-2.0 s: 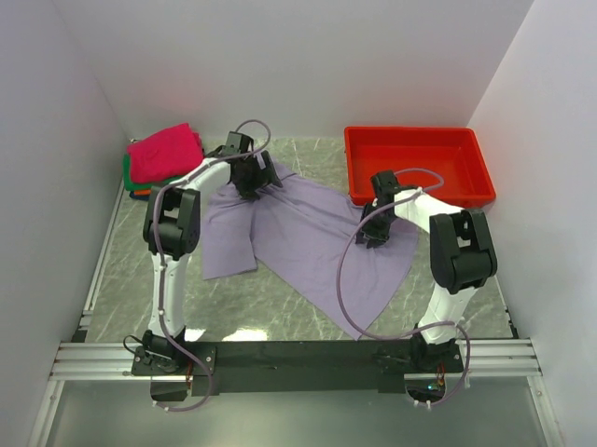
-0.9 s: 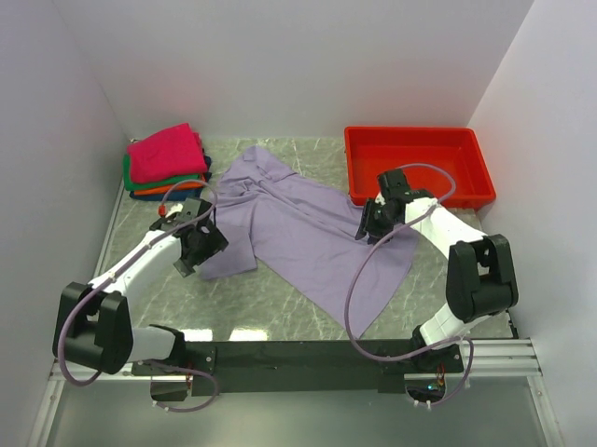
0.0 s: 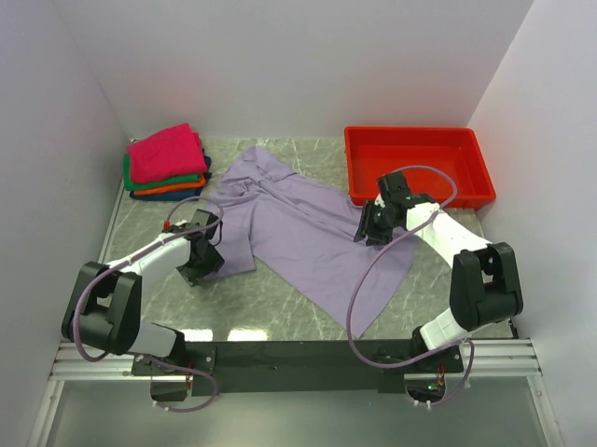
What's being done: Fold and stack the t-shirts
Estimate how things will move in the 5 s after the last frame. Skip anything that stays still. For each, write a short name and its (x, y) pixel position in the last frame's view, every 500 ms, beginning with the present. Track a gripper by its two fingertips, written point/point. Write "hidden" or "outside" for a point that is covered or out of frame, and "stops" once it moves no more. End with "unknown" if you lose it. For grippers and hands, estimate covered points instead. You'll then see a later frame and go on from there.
lavender t-shirt: (309, 237) (308, 237) (307, 237) (307, 237) (307, 237) (307, 237) (306, 237) (302, 241) (299, 245) stops
robot's left gripper: (199, 283)/(216, 271) (208, 274)/(209, 273) (207, 270)/(207, 270) (206, 272)/(206, 272) (206, 271)/(206, 271) (207, 272)/(207, 272) (206, 272)/(206, 272) (197, 271)/(197, 271) (188, 276)/(188, 276) (188, 264)/(188, 264) (181, 267)/(181, 267)
robot's right gripper: (355, 240)/(366, 243) (355, 242)/(366, 245) (358, 275)/(369, 277) (360, 313)/(372, 315) (354, 327)/(367, 328) (351, 336)/(364, 336) (353, 340)/(353, 340) (354, 342)/(354, 342) (360, 342)/(360, 342) (365, 330)/(365, 330) (363, 337)/(363, 337)

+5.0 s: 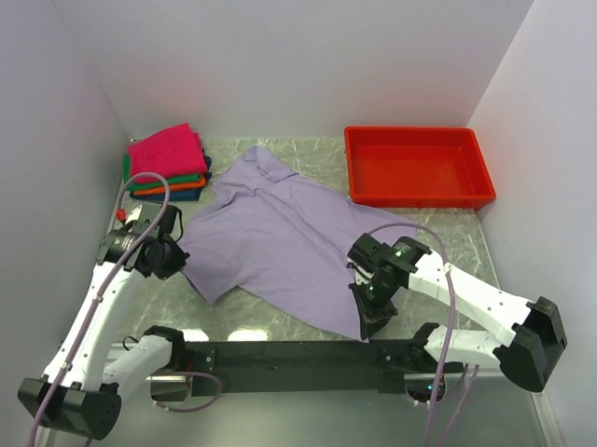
lavender t-shirt: (297, 246) (295, 246) (294, 246) (294, 242) (297, 237) (299, 235) stops
robot's left gripper: (181, 267)/(181, 267) (176, 278)/(176, 278) (183, 268)/(183, 268) (205, 218)/(205, 218) (223, 191)/(223, 191) (234, 183)/(234, 183) (236, 179)/(239, 179) (227, 181)/(251, 177) (213, 214)/(242, 204) (211, 231)/(239, 218) (209, 237)/(235, 222)
robot's right gripper: (363, 337)/(363, 337) (359, 350)/(359, 350) (358, 342)/(358, 342) (368, 314)/(368, 314) (378, 289)/(378, 289) (384, 280)/(384, 280) (386, 277)/(386, 277) (386, 266)/(386, 266) (379, 266)/(398, 271) (372, 298)/(390, 303) (373, 313)/(391, 319)

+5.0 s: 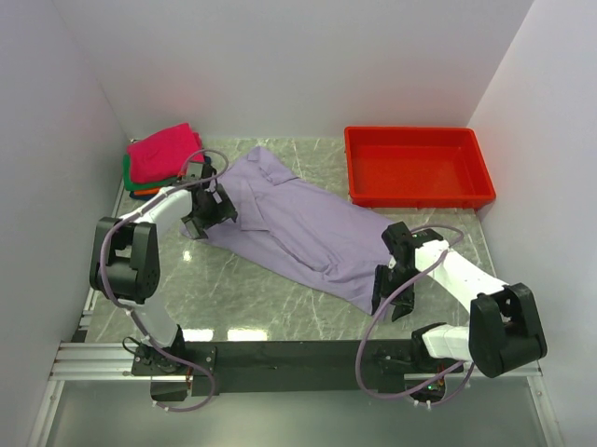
robot's left gripper: (209, 237)/(234, 222) (204, 235)/(229, 219) (204, 235)/(228, 219) (201, 224)/(224, 207) (201, 220)/(224, 205) (232, 209)/(258, 199) (230, 221)/(249, 214) (233, 223)/(250, 217) (241, 226)/(246, 225) (252, 218)/(252, 218) (271, 207)/(271, 207)
robot's right gripper: (373, 313)/(391, 319) (373, 310)/(387, 315) (379, 319)/(379, 319) (383, 320)/(383, 320) (372, 318)/(387, 320) (359, 291)/(374, 294) (358, 290)/(373, 292) (360, 292)/(375, 294) stops

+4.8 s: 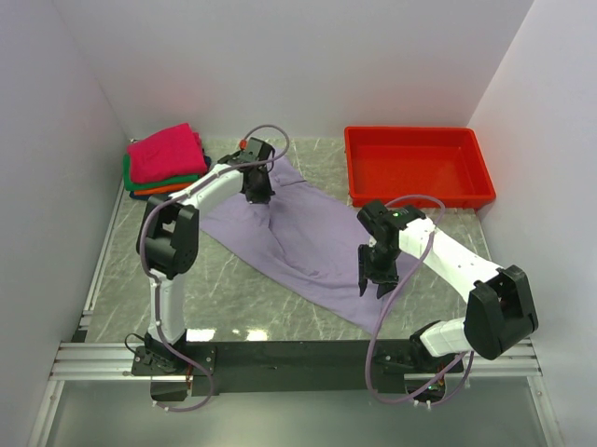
robot's left gripper: (268, 203)/(268, 203) (277, 205)/(277, 205) (278, 202)/(292, 198) (269, 208)/(287, 205) (269, 203)/(284, 202) (271, 207)/(284, 206) (276, 210)/(281, 210) (279, 210)/(279, 210) (286, 214)/(286, 214) (289, 216)/(298, 216) (273, 213)/(302, 213)
robot's right gripper: (362, 294)/(376, 296) (368, 299)/(383, 302) (375, 291)/(389, 295) (371, 286)/(386, 290) (370, 285)/(384, 290) (370, 285)/(384, 289) (370, 285)/(384, 289) (370, 285)/(384, 289) (370, 285)/(384, 289) (370, 287)/(384, 291) (375, 283)/(388, 288)

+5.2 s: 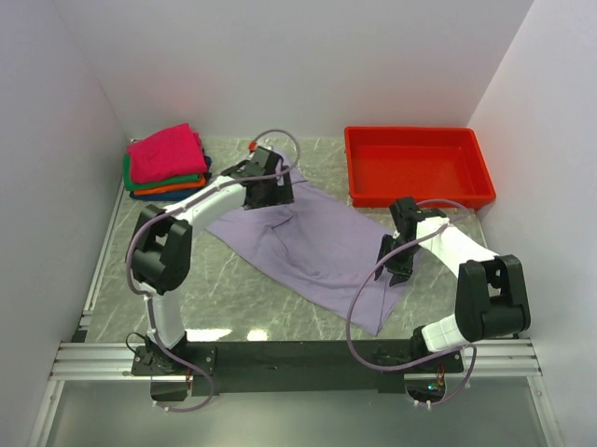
robot's left gripper: (261, 207)/(290, 202) (245, 223)/(273, 215) (241, 227)/(268, 218) (240, 227)/(266, 217) (240, 227)/(266, 216) (240, 224)/(266, 213) (254, 224)/(282, 218) (254, 235)/(282, 229) stops
robot's right gripper: (376, 279)/(389, 284) (377, 276)/(387, 280) (382, 277)/(383, 277) (388, 280)/(388, 280) (397, 286)/(397, 286) (396, 292)/(396, 292) (387, 293)/(402, 297) (372, 318)/(382, 321) (366, 321)/(374, 324) stops

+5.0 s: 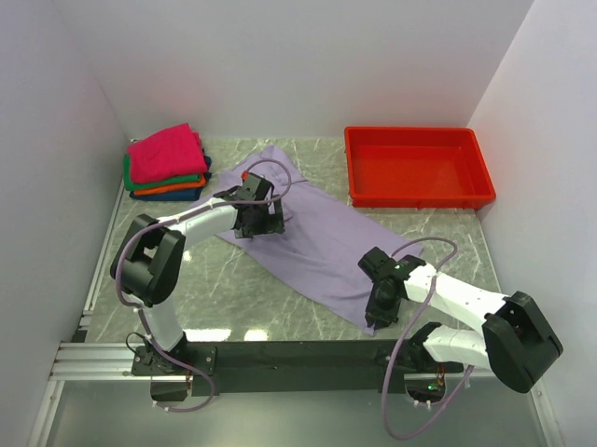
robot's left gripper: (253, 236)/(281, 232) (248, 231)/(276, 226) (253, 229)/(280, 222) (261, 215)/(288, 213) (259, 222)/(287, 221) (259, 223)/(287, 222) (258, 225)/(285, 223) (257, 224)/(284, 222) (257, 222)/(284, 220) (257, 219)/(284, 216) (257, 218)/(284, 215)
robot's right gripper: (370, 325)/(374, 326) (370, 331)/(370, 331) (368, 336)/(368, 336) (363, 332)/(368, 334) (361, 331)/(368, 333) (364, 335)/(371, 337) (363, 336)/(370, 338) (364, 339)/(372, 342) (366, 340)/(368, 340) (363, 340)/(363, 340) (357, 351)/(357, 351)

